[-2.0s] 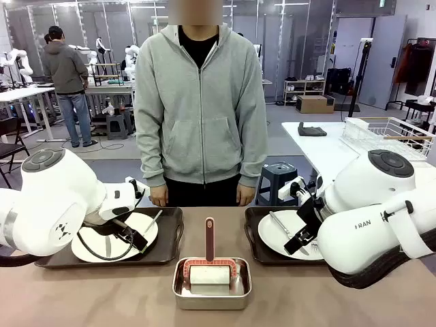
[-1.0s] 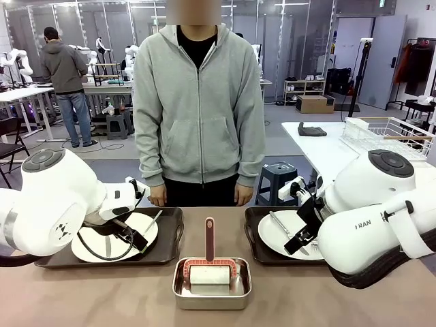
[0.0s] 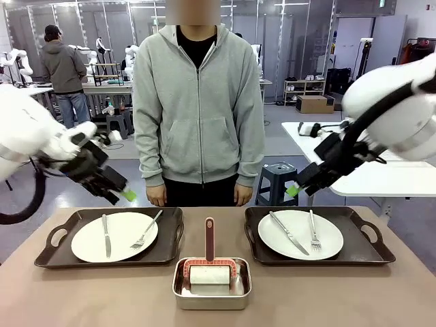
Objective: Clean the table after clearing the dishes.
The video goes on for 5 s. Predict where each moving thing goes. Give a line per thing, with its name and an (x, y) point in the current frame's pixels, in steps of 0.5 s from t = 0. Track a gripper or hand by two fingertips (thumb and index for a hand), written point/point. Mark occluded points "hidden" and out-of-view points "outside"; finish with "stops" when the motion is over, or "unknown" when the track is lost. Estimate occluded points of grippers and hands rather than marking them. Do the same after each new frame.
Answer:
dark brown tray: (317, 236) (317, 236) (317, 236) (317, 236) (317, 236) (317, 236) (315, 234) (302, 224) (292, 200) (307, 171) (323, 150)
white plate: (300, 234) (300, 234) (300, 234) (300, 234) (300, 234) (300, 234) (299, 232) (291, 223) (286, 198) (304, 170) (323, 150)
silver knife: (290, 234) (290, 234) (290, 234) (290, 234) (290, 234) (290, 234) (288, 232) (281, 223) (279, 200) (300, 172) (321, 153)
silver fork: (314, 232) (314, 232) (314, 232) (314, 232) (314, 232) (314, 232) (312, 229) (301, 218) (293, 193) (307, 166) (322, 147)
hand on the left: (166, 202)/(162, 208) (166, 202)/(162, 208) (166, 203)/(162, 208) (164, 204)/(161, 209) (168, 204)/(165, 209) (212, 195)/(212, 202) (242, 206)/(240, 218) (237, 207)/(235, 216) (239, 197)/(240, 203) (277, 175)/(276, 181) (314, 159)/(311, 164)
hand on the right: (235, 201)/(238, 206) (236, 201)/(238, 206) (235, 201)/(238, 206) (234, 201)/(237, 206) (234, 197)/(236, 202) (296, 193)/(303, 199) (346, 201)/(357, 207) (325, 195)/(334, 198) (299, 174)/(308, 175) (293, 152)/(300, 152) (296, 135)/(301, 135)
robot's left gripper: (135, 202)/(119, 203) (73, 178)/(76, 194) outside outside stops
robot's right gripper: (306, 195)/(289, 196) (341, 187)/(338, 168) (418, 204)/(418, 177) outside stops

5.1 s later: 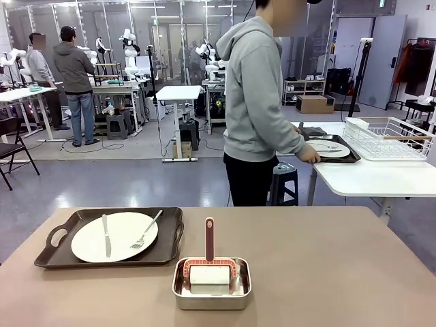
dark gray cloth: (311, 131) (311, 131) (311, 131) hidden hidden (330, 125) (324, 123) hidden hidden hidden hidden
hand on the left: (319, 157)/(315, 163) (325, 154)/(322, 160) (331, 144)/(328, 151) (333, 146)/(331, 152) (332, 146)/(330, 151) outside outside outside outside outside outside
hand on the right: (297, 133)/(302, 134) outside (305, 125)/(311, 123) outside outside outside outside outside outside outside outside
robot's right gripper: outside (435, 202)/(428, 179) (341, 176)/(332, 178) (297, 192)/(296, 209) (299, 194)/(297, 211) (292, 192)/(292, 210) (255, 200)/(260, 214) (233, 218)/(235, 230) (220, 223)/(220, 234) (215, 228)/(213, 239) (213, 231)/(210, 243)

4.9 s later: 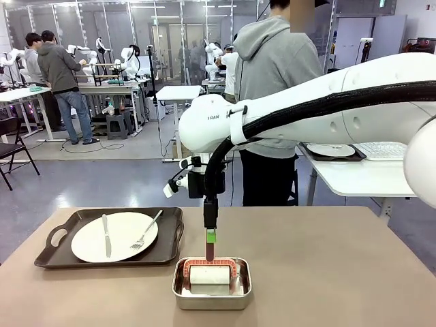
pink lint roller: (210, 258) (210, 258) (210, 258) (210, 258) (212, 244) (237, 221) (264, 207) (275, 208) (281, 208) (279, 214) (276, 221)
robot's right gripper: (213, 230)/(211, 242) (212, 232)/(210, 243) (210, 237)/(209, 242) (209, 241)/(209, 242) (210, 236)/(210, 239) (232, 194)/(230, 197) (286, 188)/(280, 188) (292, 194)/(285, 193) (293, 193)/(286, 192) (292, 200)/(286, 197) (290, 211)/(286, 207)

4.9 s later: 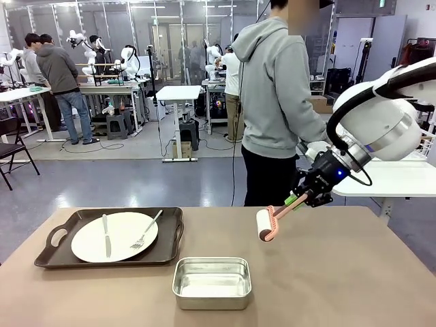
pink lint roller: (276, 219) (275, 232) (277, 238) (300, 239) (336, 240) (372, 240) (394, 235) (407, 227) (412, 224) stops
white plate: (330, 149) (330, 147) (328, 126) (339, 129) (327, 128) (326, 129) (340, 125) (384, 109) (407, 107) (406, 118) (406, 125)
dark gray cloth: hidden hidden (328, 116) (329, 129) (332, 119) (331, 119) (325, 126) (314, 127) hidden hidden hidden
hand on the left: outside (327, 148)/(324, 154) (326, 121)/(324, 129) (336, 124)/(334, 132) (326, 124)/(324, 131) (326, 123)/(323, 130) (341, 120)/(339, 127) (388, 102)/(385, 111) (411, 98)/(407, 107) (409, 108)/(405, 116) (378, 127)/(373, 135)
hand on the right: outside outside outside outside (317, 116)/(323, 113) (316, 115)/(322, 113) outside (306, 119)/(310, 115) outside outside outside
robot's right gripper: (291, 209)/(286, 204) (290, 223)/(286, 218) (294, 229)/(289, 225) (315, 230)/(311, 226) (355, 231)/(350, 226) (389, 229)/(383, 225) (415, 224)/(408, 221) (426, 208)/(418, 206) (431, 209)/(423, 207) stops

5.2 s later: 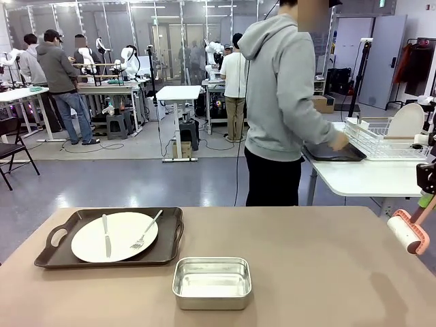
pink lint roller: (413, 226) (399, 199) (322, 175) (246, 198) (221, 211) (220, 218) (218, 230) (212, 246) (208, 259) (211, 257) (212, 257)
hand on the left: (348, 140)/(343, 148) (300, 167)/(288, 170) (286, 170)/(277, 173) (285, 169)/(280, 174) (267, 170)/(262, 176) (239, 176)/(234, 180) (209, 183)/(206, 187) (194, 186)/(191, 191) (182, 190)/(179, 195) (185, 199)/(182, 205) (177, 204)/(174, 209)
hand on the right: outside outside outside outside outside (277, 162)/(278, 167) (263, 172)/(264, 178) (253, 183)/(254, 188) (247, 193)/(248, 198) (259, 200)/(261, 205) (253, 203)/(256, 208)
robot's right gripper: (431, 208)/(423, 206) (412, 182)/(405, 182) (325, 152)/(322, 156) (252, 178)/(251, 183) (222, 195)/(221, 199) (223, 194)/(222, 198) (220, 217)/(219, 221) (211, 233)/(209, 237) (210, 239)/(209, 243) (211, 237)/(210, 241) (211, 241)/(210, 245)

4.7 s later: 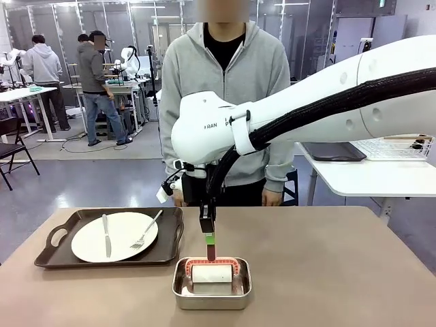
hand on the left: (187, 203)/(183, 208) (171, 204)/(167, 209) (165, 204)/(162, 209) (168, 204)/(165, 209) stops
hand on the right: (264, 203)/(266, 208) (246, 203)/(249, 208) (239, 204)/(242, 208) (241, 204)/(245, 208) stops
robot's right gripper: (211, 239)/(210, 243) (211, 241)/(211, 245) (211, 234)/(209, 244) (212, 219)/(209, 234) (215, 212)/(211, 228) (216, 211)/(212, 228) (216, 211)/(212, 228) (216, 211)/(212, 228) (222, 185)/(212, 188) (271, 166)/(268, 148) (365, 193)/(372, 166)

